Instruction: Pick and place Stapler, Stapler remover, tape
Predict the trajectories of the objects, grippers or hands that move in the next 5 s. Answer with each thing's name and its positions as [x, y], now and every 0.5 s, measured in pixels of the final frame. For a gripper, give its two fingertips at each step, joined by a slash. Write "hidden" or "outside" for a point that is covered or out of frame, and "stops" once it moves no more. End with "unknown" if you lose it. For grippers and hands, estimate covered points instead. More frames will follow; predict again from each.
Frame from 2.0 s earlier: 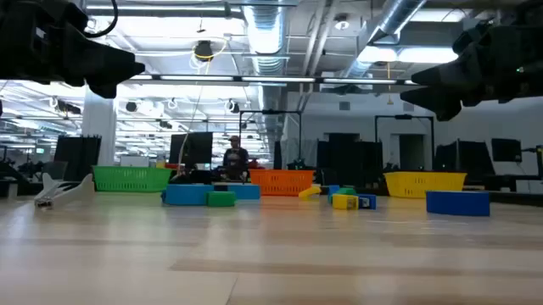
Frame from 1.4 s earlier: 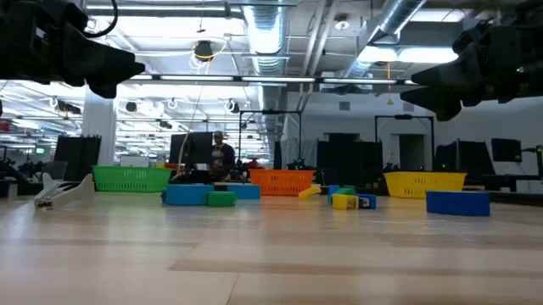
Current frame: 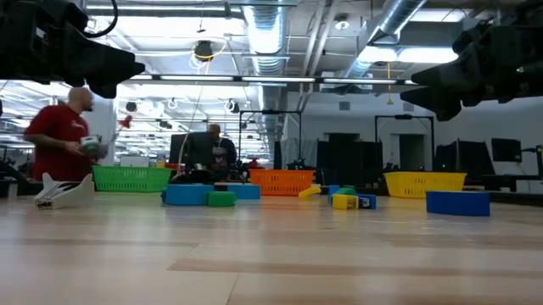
robot's right gripper: [409, 80]/[400, 97] [409, 80]/[400, 97] [409, 80]/[400, 97] [409, 80]/[400, 97] [409, 80]/[400, 96] [408, 64]/[399, 86] [407, 59]/[398, 82] [409, 61]/[400, 76] [405, 68]/[403, 71] [403, 61]/[403, 61] [395, 21]/[395, 21]

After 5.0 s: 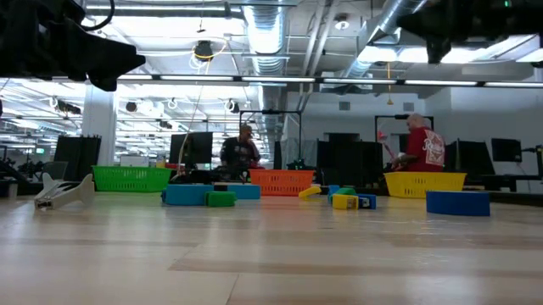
robot's right gripper: [395, 21]/[395, 21] outside outside outside [366, 35]/[366, 35] [369, 94]/[369, 94] [404, 119]/[403, 119] [415, 120]/[409, 125] [420, 120]/[408, 130] [431, 142]/[419, 149] [417, 147]/[407, 154]

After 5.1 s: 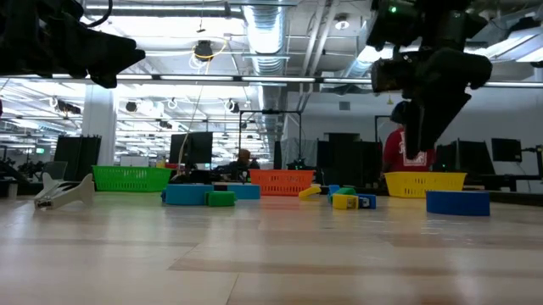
blue tape roll: [458, 203] [458, 203] [458, 203] [459, 203] [459, 202] [453, 188] [411, 132] [359, 92] [352, 91] [358, 108] [375, 119]
robot's right gripper: [422, 152]/[410, 159] [456, 159]/[428, 166] [451, 192]/[423, 192] [451, 205]/[429, 204] [443, 204]/[437, 204] [441, 196]/[436, 196] [395, 134]/[391, 135] [350, 98]/[348, 100] [347, 99]/[346, 101] [356, 115]/[356, 116] [366, 126]/[367, 126]

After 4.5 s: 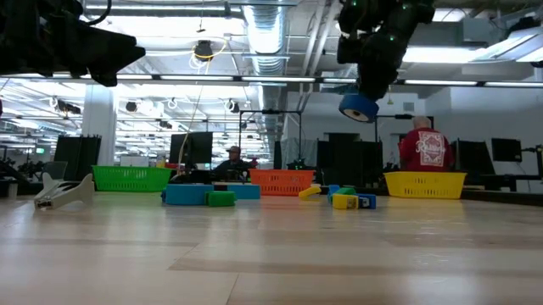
blue tape roll: [358, 108] [375, 119] [393, 130] [407, 135] [415, 137] [420, 141] [420, 141] [420, 142] [420, 142] hidden hidden
robot's right gripper: [356, 115]/[356, 116] [366, 126]/[367, 126] [392, 133]/[394, 133] [412, 133]/[414, 132] [422, 137]/[424, 136] [425, 139]/[427, 138] [425, 139]/[427, 138] [423, 140]/[426, 138] [421, 140]/[426, 138] [419, 140]/[425, 137] [398, 117]/[404, 115]

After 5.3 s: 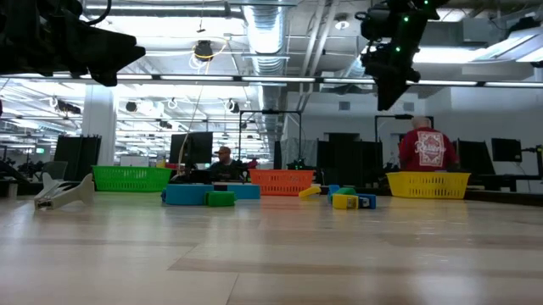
robot's right gripper: [379, 110]/[384, 110] [355, 97]/[357, 98] [295, 70]/[299, 74] [271, 85]/[275, 90] [268, 77]/[272, 84] [308, 113]/[310, 118] [312, 130]/[312, 135] [303, 152]/[304, 156] [299, 163]/[297, 164] [303, 173]/[302, 174] [303, 182]/[303, 182]

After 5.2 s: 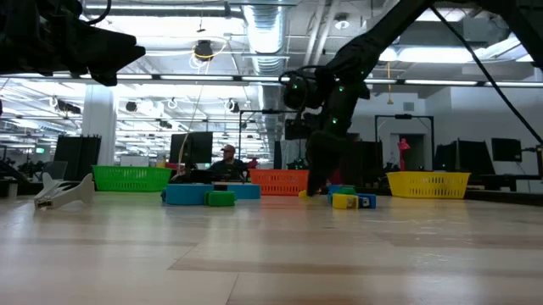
yellow staple remover: [310, 191] [310, 191] [310, 191] [311, 191] [312, 186] [305, 153] [298, 121] [294, 102] [291, 119] [287, 152] [286, 152]
robot's left gripper: [145, 51]/[136, 42] [148, 57]/[139, 50] [151, 69]/[142, 62] [152, 76]/[144, 70] stops
robot's right gripper: [307, 195]/[306, 194] [309, 200]/[308, 199] [313, 201]/[313, 200] [313, 201]/[313, 200] [314, 191]/[314, 191] [308, 156]/[308, 156] [296, 120]/[297, 121] [293, 105]/[294, 106] [290, 126]/[291, 126] [288, 157]/[289, 158] [286, 157]/[288, 157]

